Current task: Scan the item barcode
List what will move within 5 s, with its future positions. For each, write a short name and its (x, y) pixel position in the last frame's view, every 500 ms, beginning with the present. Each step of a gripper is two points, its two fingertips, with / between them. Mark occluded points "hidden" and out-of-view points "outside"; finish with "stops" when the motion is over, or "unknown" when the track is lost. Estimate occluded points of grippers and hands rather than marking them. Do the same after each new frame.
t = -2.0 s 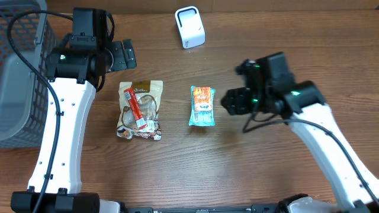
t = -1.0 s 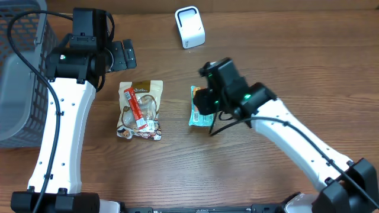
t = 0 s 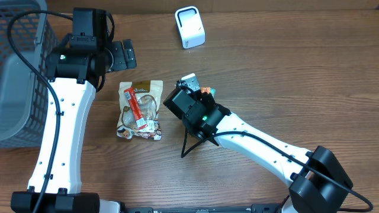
small orange packet: (202, 99) (201, 99) (201, 99) (216, 96) (236, 92) (245, 96) (238, 109) (232, 110) (227, 111) stops
robot's right gripper: (193, 104)/(203, 100) (194, 104)/(202, 101) (196, 104)/(200, 102) (197, 101)/(197, 101) (233, 86)/(233, 86) (246, 97)/(246, 97) (242, 107)/(242, 107) (240, 107)/(241, 108) (240, 108)/(243, 110) (228, 105)/(229, 105) (229, 109)/(229, 109)

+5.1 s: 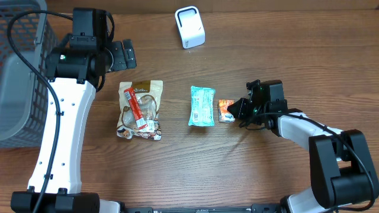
small orange packet: (227, 111) (235, 110) (241, 109) (243, 110) hidden hidden hidden (242, 109) hidden (246, 104) (254, 97)
robot's right gripper: (229, 109)/(230, 109) (238, 108)/(239, 109) (244, 103)/(249, 106) (229, 103)/(237, 102) (236, 108)/(245, 107) (236, 107)/(246, 107) (235, 106)/(247, 105) (236, 106)/(245, 106) (240, 110)/(241, 110) (245, 95)/(245, 95) (258, 96)/(258, 96)

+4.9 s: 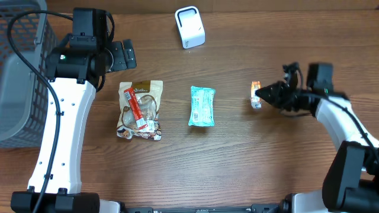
small orange packet: (256, 95) (249, 106) (247, 109) (246, 111) (245, 112) (245, 112) (245, 112) hidden (248, 112) stops
robot's right gripper: (257, 92)/(257, 92) (252, 105)/(252, 105) (248, 110)/(248, 110) (248, 111)/(250, 113) (249, 106)/(253, 111) (242, 104)/(255, 108) (240, 112)/(255, 112) (239, 111)/(258, 112) (233, 79)/(253, 79) (218, 100)/(232, 99) (205, 107)/(218, 105)

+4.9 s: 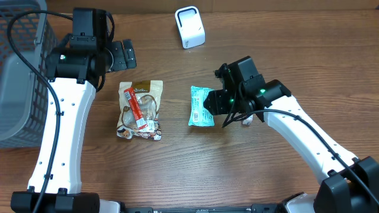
teal wipes pack: (202, 106) (202, 106) (202, 106) (202, 106) (202, 105) (191, 101) (176, 114) (181, 119) stops
robot's right gripper: (205, 106)/(218, 104) (204, 108)/(218, 107) (205, 108)/(219, 106) (206, 106)/(220, 104) (210, 105)/(210, 105) (198, 100)/(198, 100) (181, 113)/(181, 113) (175, 115)/(188, 109) (186, 97)/(212, 89) (194, 112)/(215, 107) (193, 111)/(216, 110)

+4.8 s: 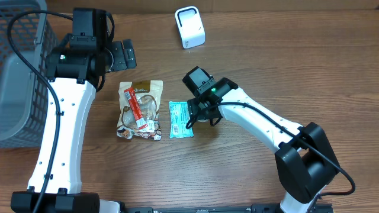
green-lidded jar: (202, 109) (207, 109) (212, 109) (216, 109) stops
robot's right gripper: (195, 114)/(216, 110) (196, 106)/(213, 108) (205, 110)/(222, 108) (206, 112)/(229, 105) (203, 89)/(229, 84) (200, 93)/(229, 90) stops

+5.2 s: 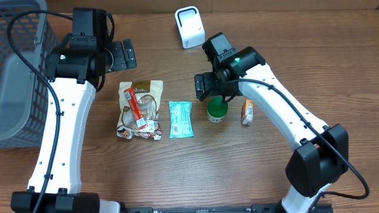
robot's right gripper: (200, 92)/(229, 90) (203, 91)/(221, 90) (234, 80)/(259, 84) (246, 91)/(266, 95) (239, 96)/(261, 101) (213, 92)/(242, 99) (206, 105)/(234, 110) (205, 109)/(232, 113) (211, 113)/(227, 116) (202, 81)/(220, 83) (187, 44)/(206, 43)

